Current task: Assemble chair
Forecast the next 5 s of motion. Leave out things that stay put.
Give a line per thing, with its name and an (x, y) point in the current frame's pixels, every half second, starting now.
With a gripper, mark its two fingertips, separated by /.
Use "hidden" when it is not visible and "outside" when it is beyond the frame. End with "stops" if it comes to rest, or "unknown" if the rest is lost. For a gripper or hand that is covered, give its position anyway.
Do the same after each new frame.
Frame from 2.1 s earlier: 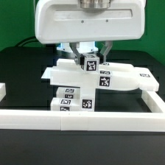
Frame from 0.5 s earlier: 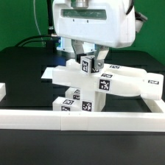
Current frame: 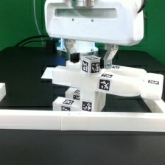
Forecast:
white chair assembly: (100, 85) (100, 85) (100, 85) (100, 85) (100, 85) (99, 85) (104, 87) (108, 88) stops
gripper: (76, 62)/(103, 67) (73, 64)/(107, 65) (76, 66)/(109, 66) (78, 66)/(104, 65) (84, 66)/(98, 66) (80, 66)/(95, 67) (82, 66)/(95, 68) (82, 65)/(98, 69) (90, 47)/(115, 49) (92, 47)/(117, 49) (117, 36)/(141, 36)

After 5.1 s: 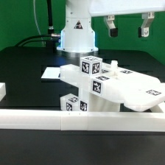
gripper: (116, 37)/(140, 37) (128, 42)/(152, 42) (127, 44)/(153, 45) (122, 47)/(150, 46) (122, 51)/(147, 50) (122, 54)/(146, 54) (110, 62)/(132, 61) (108, 68)/(130, 67) (105, 72)/(127, 72) (118, 76)/(141, 75) (118, 77)/(140, 76)

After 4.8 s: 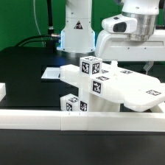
white cube nut with tags: hidden hidden hidden hidden hidden hidden hidden hidden (119, 62) (119, 51) (117, 46)
gripper: (119, 76)/(141, 75) (119, 78)/(141, 78) (118, 78)/(140, 78) (112, 81)/(134, 81) (111, 82)/(133, 82) (110, 83)/(132, 84) (115, 83)/(125, 84) (115, 81)/(124, 82) (114, 51)/(124, 50) (114, 49)/(124, 49) (111, 49)/(122, 48)

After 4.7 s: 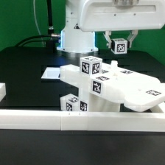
white cube nut with tags: (119, 46) (116, 45) (114, 45) (113, 47) (115, 51) (116, 55) (116, 59) stops
gripper: (113, 48)/(124, 47) (110, 49)/(122, 49) (105, 47)/(118, 46) (109, 49)/(122, 49) (109, 56)/(121, 56) (109, 57)/(121, 56) (108, 61)/(121, 60) (108, 61)/(121, 60) (108, 60)/(121, 60) (108, 60)/(122, 61) (109, 60)/(122, 62)

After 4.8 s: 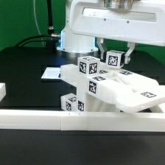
white cube nut with tags: (115, 60) (115, 60) (116, 60) (116, 60) (116, 60) (116, 60) (116, 60) (116, 60) (115, 60) (116, 61) (119, 61)
gripper: (109, 60)/(122, 62) (110, 60)/(121, 63) (114, 61)/(120, 64) (111, 60)/(125, 65) (105, 61)/(130, 65) (101, 62)/(132, 63) (100, 63)/(132, 63) (109, 63)/(122, 63) (109, 63)/(122, 64) (111, 63)/(121, 64) (110, 62)/(124, 65)

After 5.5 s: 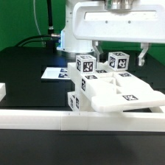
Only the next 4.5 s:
white cube nut with tags: (86, 64) (86, 64) (86, 64) (86, 64) (86, 64) (88, 63) (89, 62) (90, 62) stops
white cube nut with tags: (119, 61) (119, 61) (119, 61) (118, 61) (119, 61) (121, 61) (122, 62) (124, 62) stops
gripper: (105, 62)/(135, 65) (103, 63)/(136, 64) (102, 64)/(133, 63) (107, 64)/(128, 63) (111, 64)/(124, 64) (114, 64)/(127, 65) (117, 63)/(127, 65) (121, 63)/(126, 66) (119, 61)/(137, 66) (113, 62)/(142, 65)

